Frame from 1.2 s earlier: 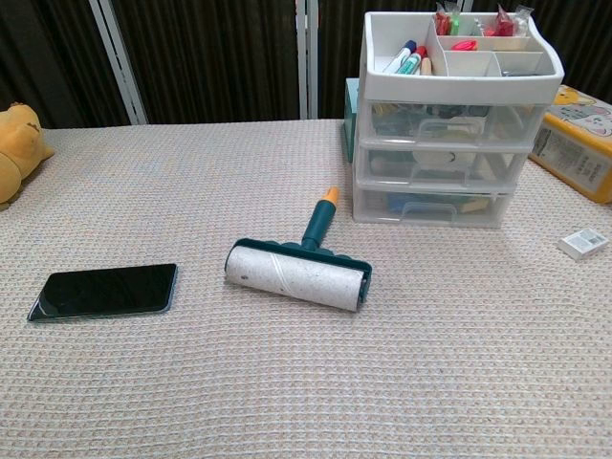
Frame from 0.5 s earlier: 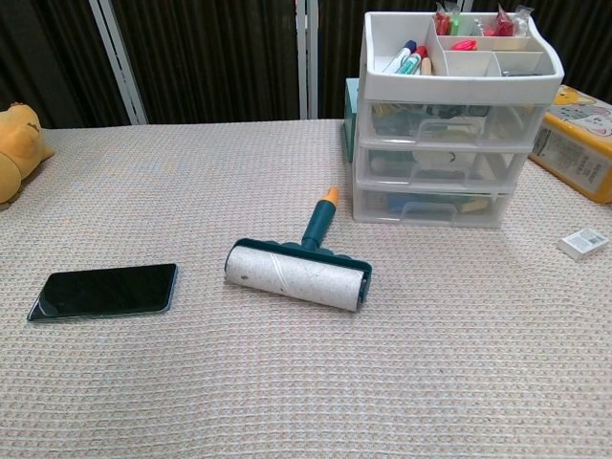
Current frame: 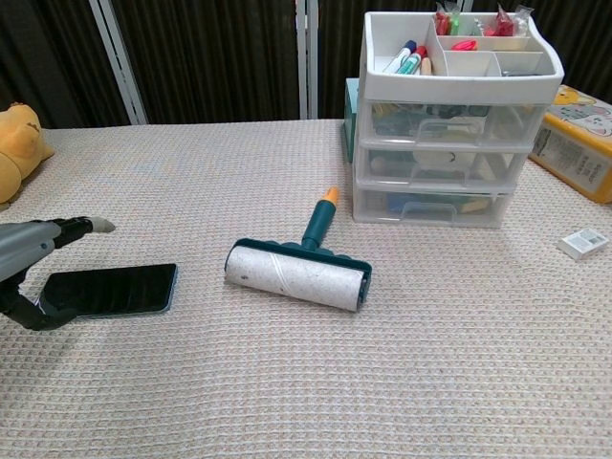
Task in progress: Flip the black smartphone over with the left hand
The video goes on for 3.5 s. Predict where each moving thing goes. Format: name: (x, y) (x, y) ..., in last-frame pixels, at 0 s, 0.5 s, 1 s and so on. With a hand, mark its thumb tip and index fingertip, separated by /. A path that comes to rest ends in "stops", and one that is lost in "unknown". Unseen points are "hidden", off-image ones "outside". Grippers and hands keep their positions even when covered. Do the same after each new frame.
black smartphone with teal back: (105, 292) (105, 292) (107, 289) (108, 281) (109, 273) (111, 256) (114, 250) (118, 253)
left robot hand: (76, 313)/(115, 228) (95, 321)/(129, 239) (102, 316)/(133, 246) (98, 301)/(129, 258) (93, 281)/(121, 262) (99, 236)/(125, 230) (101, 202)/(123, 166) (98, 178)/(114, 83)

